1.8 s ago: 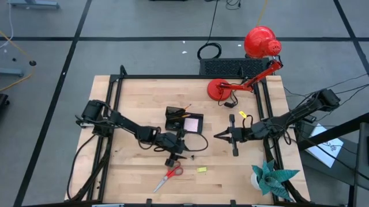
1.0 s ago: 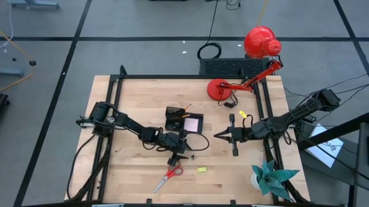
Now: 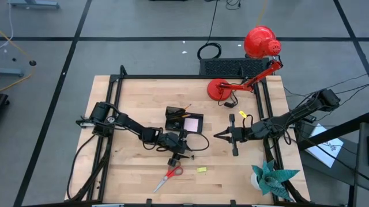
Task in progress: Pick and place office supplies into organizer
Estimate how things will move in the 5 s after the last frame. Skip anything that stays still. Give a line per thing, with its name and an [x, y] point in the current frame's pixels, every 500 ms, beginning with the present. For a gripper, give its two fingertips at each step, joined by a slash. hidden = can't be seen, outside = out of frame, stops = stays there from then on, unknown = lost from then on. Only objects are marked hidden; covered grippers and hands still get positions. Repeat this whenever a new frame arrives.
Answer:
black binder clip: [193, 157] [193, 157] [193, 157] [193, 156] [187, 145] [182, 135] [178, 129] [176, 127] hidden hidden hidden
robot's left gripper: [192, 151]/[189, 158] [192, 152]/[189, 158] [191, 154]/[190, 157] [191, 155]/[191, 156] [185, 148]/[185, 148] [177, 135]/[177, 136] [172, 129]/[172, 129] [170, 126]/[170, 126] [172, 125]/[172, 126] [170, 125]/[171, 126] [172, 125]/[173, 128]
robot's right gripper: [214, 136]/[214, 136] [214, 136]/[214, 136] [214, 136]/[214, 136] [214, 136]/[214, 136] [218, 132]/[218, 132] [225, 123]/[225, 123] [225, 122]/[225, 122] stops

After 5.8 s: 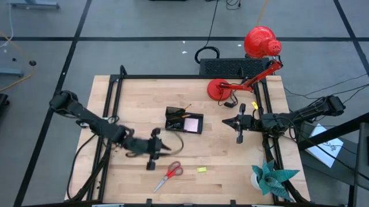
robot's left gripper: [172, 149]/[171, 153] [170, 167]/[170, 171] [176, 172]/[176, 176] [174, 169]/[175, 173] [180, 167]/[180, 171] [182, 168]/[181, 172] [184, 163]/[182, 170] [186, 164]/[182, 173] [184, 161]/[180, 170] [180, 159]/[176, 169] [179, 165]/[178, 167]
robot's right gripper: [223, 121]/[223, 121] [223, 121]/[223, 121] [227, 127]/[227, 127] [231, 125]/[231, 125] [229, 126]/[229, 126] stops

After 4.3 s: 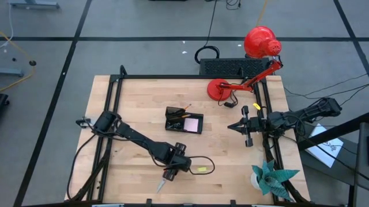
red-handled scissors: [168, 174] [170, 173] [172, 171] [171, 152] [170, 121] [170, 103] [174, 105] [178, 107] stops
robot's left gripper: [182, 159]/[178, 168] [180, 162]/[177, 169] [181, 166]/[181, 167] [188, 140]/[188, 142] [173, 102]/[174, 102] [171, 87]/[172, 88] [180, 95]/[180, 96] [186, 99]/[186, 100] [187, 101]/[186, 102] [185, 99]/[184, 102] [184, 98]/[184, 102]

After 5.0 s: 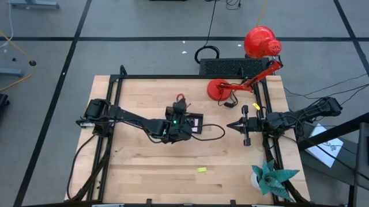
robot's left gripper: [184, 98]/[184, 102] [184, 100]/[184, 104] [178, 94]/[179, 98] [146, 96]/[151, 102] [154, 123]/[154, 123] [151, 123]/[151, 124] [152, 122]/[152, 122] [152, 116]/[152, 116] stops
robot's right gripper: [227, 125]/[227, 125] [227, 125]/[227, 125] [227, 125]/[227, 125] [227, 125]/[227, 125] [225, 127]/[225, 127] [224, 126]/[224, 126] [223, 128]/[223, 128] [207, 134]/[207, 134] [197, 140]/[197, 140] [196, 135]/[196, 135] [197, 131]/[197, 131]

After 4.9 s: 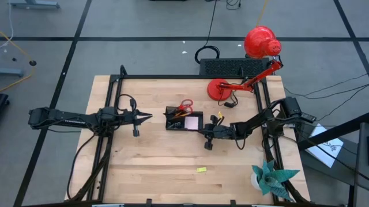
yellow eraser: [202, 170] [202, 170] [202, 170] [202, 170] [202, 170] [202, 169] [202, 169] [197, 162] [186, 146] [175, 130] [174, 125]
robot's right gripper: [197, 131]/[197, 131] [196, 138]/[196, 138] [201, 159]/[201, 155] [202, 168]/[201, 158] [202, 175]/[201, 165] [204, 174]/[203, 166] [205, 168]/[204, 165] [202, 167]/[201, 164] [186, 151]/[186, 149] [177, 131]/[177, 128] [176, 125]/[176, 122]

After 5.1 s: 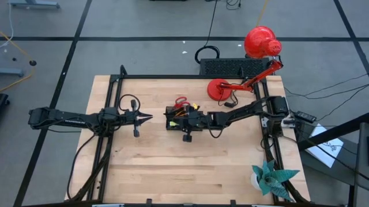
robot's right gripper: [176, 125]/[176, 122] [178, 125]/[179, 122] [180, 126]/[180, 123] [179, 126]/[180, 123] [180, 127]/[180, 124] [180, 128]/[181, 125] [181, 128]/[181, 125] [179, 126]/[180, 123] [188, 119]/[188, 119] [197, 131]/[197, 131] [207, 119]/[207, 119]

